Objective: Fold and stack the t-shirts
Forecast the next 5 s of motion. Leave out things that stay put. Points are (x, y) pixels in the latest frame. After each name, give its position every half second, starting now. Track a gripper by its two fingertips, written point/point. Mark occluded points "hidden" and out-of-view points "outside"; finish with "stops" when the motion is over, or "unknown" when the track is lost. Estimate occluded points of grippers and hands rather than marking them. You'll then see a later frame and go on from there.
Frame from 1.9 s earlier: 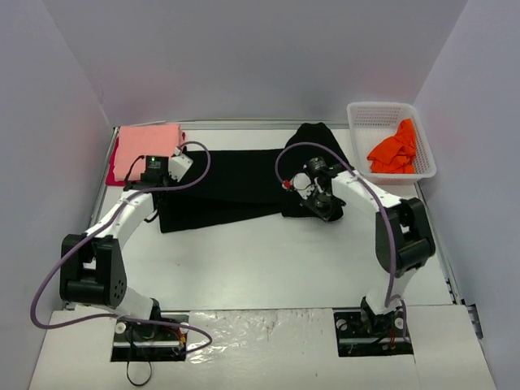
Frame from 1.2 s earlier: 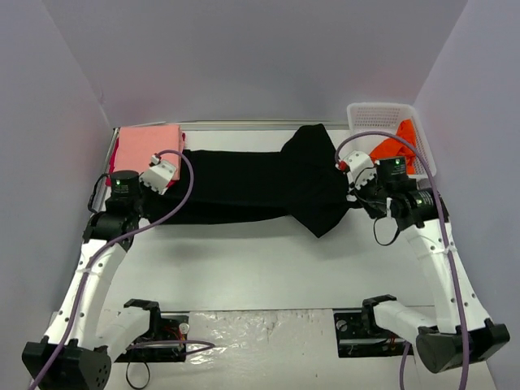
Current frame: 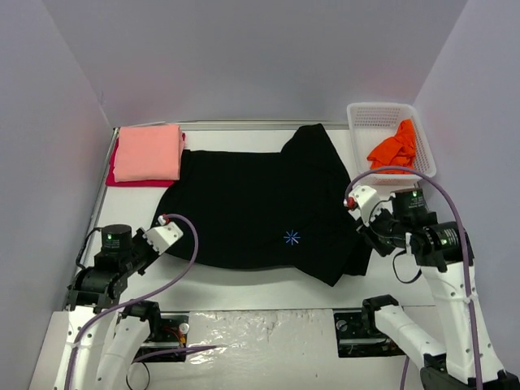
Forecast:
black t-shirt: (265, 207) (264, 206) (263, 204) (261, 202) (260, 201) (260, 200) stops
left gripper: (148, 253)/(150, 253) (149, 252)/(151, 252) (150, 251)/(153, 251) (151, 247)/(157, 247) (151, 240)/(164, 240) (155, 230)/(168, 231) (155, 227)/(168, 229) (153, 235)/(166, 237) (152, 244)/(164, 245) (154, 255)/(166, 249) (156, 261)/(168, 250)
right gripper: (361, 233)/(365, 230) (347, 213)/(355, 214) (334, 191)/(346, 197) (326, 175)/(339, 183) (324, 171)/(336, 179) (321, 171)/(333, 178) (320, 171)/(332, 179) (325, 182)/(339, 193) (329, 194)/(344, 206) (330, 206)/(345, 220) (331, 216)/(346, 230)

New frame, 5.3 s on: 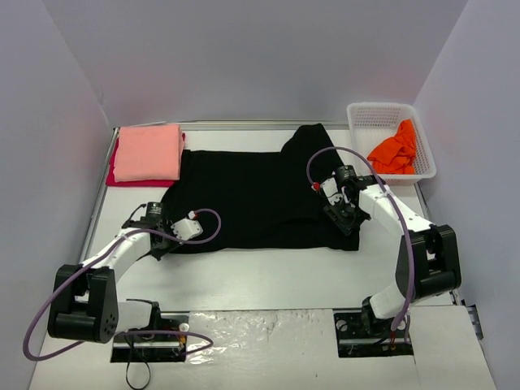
left gripper: (158, 259)/(171, 248) (159, 259)/(171, 248) (160, 258)/(171, 248) (160, 257)/(169, 250) (160, 258)/(163, 255) (159, 266)/(169, 259) (158, 257)/(170, 251) (157, 244)/(169, 240) (156, 234)/(168, 233) stops
right gripper: (331, 220)/(347, 235) (333, 229)/(349, 243) (343, 239)/(354, 248) (356, 247)/(360, 248) (364, 242)/(367, 243) (367, 246)/(371, 246) (355, 236)/(362, 239) (340, 222)/(350, 230) (325, 214)/(338, 224) (310, 216)/(324, 227) (302, 213)/(318, 224)

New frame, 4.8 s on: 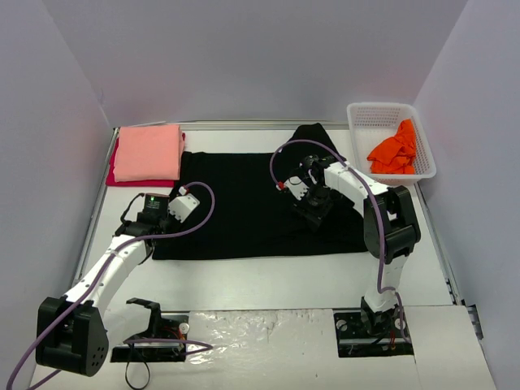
right gripper: (301, 217)/(317, 228) (305, 211)/(319, 220) (313, 215)/(320, 219) (303, 214)/(319, 225) (310, 216)/(321, 223) (316, 218)/(322, 221) (314, 212)/(318, 214) (308, 204)/(312, 206) (302, 203)/(307, 205) (299, 201)/(303, 202) (295, 200)/(299, 202)

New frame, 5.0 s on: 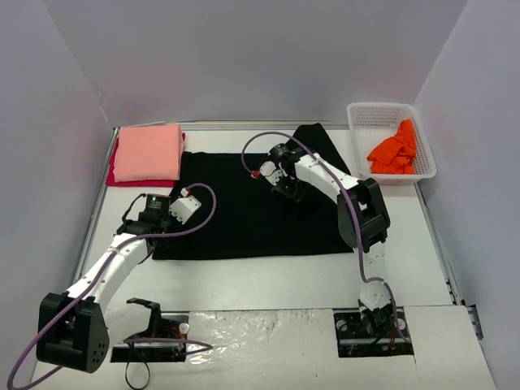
black t-shirt: (264, 201) (264, 201) (264, 201) (264, 201) (264, 201) (264, 201) (264, 201) (264, 201) (265, 202) (267, 208) (269, 214)
left gripper: (158, 236)/(171, 234) (159, 236)/(171, 234) (159, 236)/(171, 234) (158, 234)/(170, 233) (163, 195)/(176, 196) (173, 174)/(186, 176) (178, 188)/(190, 190) (191, 211)/(200, 215) (196, 214)/(200, 217) (201, 223)/(205, 226) (201, 227)/(205, 229)
right gripper: (295, 200)/(299, 202) (292, 199)/(296, 200) (290, 198)/(294, 199) (288, 189)/(296, 192) (320, 162)/(329, 165) (314, 162)/(324, 165) (313, 175)/(323, 179) (312, 184)/(319, 187) (314, 187)/(318, 188) (318, 189)/(322, 190) (320, 189)/(324, 191)

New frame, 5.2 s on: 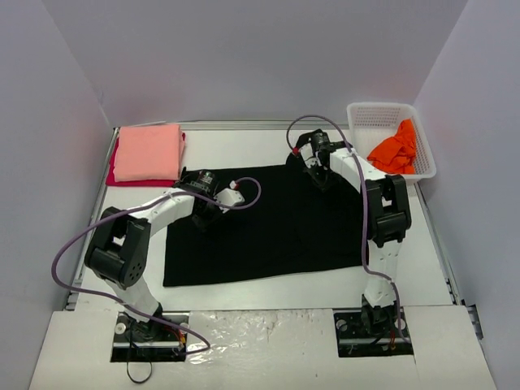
left gripper: (201, 228)/(205, 231) (194, 180)/(207, 184) (191, 181)/(204, 184) (187, 181)/(201, 185) (186, 179)/(200, 182) (185, 178)/(199, 182) (187, 180)/(196, 182) (189, 181)/(193, 182) (186, 174)/(189, 175) (183, 173)/(187, 173) (182, 175)/(185, 176)
right gripper: (321, 189)/(325, 191) (310, 175)/(319, 179) (309, 180)/(319, 184) (309, 184)/(319, 189) (308, 185)/(318, 190) (309, 189)/(318, 192) (312, 191)/(318, 193) (314, 193)/(318, 193) (319, 169)/(323, 170) (321, 152)/(326, 155) (320, 143)/(326, 147)

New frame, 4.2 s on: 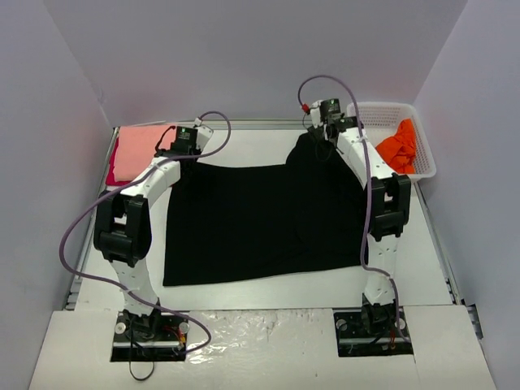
left gripper: (184, 171)/(188, 171) (183, 173)/(186, 174) (182, 176)/(185, 177) (180, 179)/(184, 180) (180, 180)/(184, 181) (180, 180)/(184, 181) (180, 180)/(184, 181) (180, 180)/(184, 181) (182, 182)/(185, 183) (183, 177)/(186, 177) (177, 180)/(180, 181)
right gripper: (321, 158)/(325, 160) (321, 150)/(326, 153) (320, 141)/(327, 145) (320, 133)/(327, 139) (319, 134)/(327, 139) (323, 137)/(327, 140) (323, 138)/(327, 140) (323, 139)/(326, 141) (323, 138)/(327, 140) (333, 134)/(336, 136) (347, 133)/(350, 135)

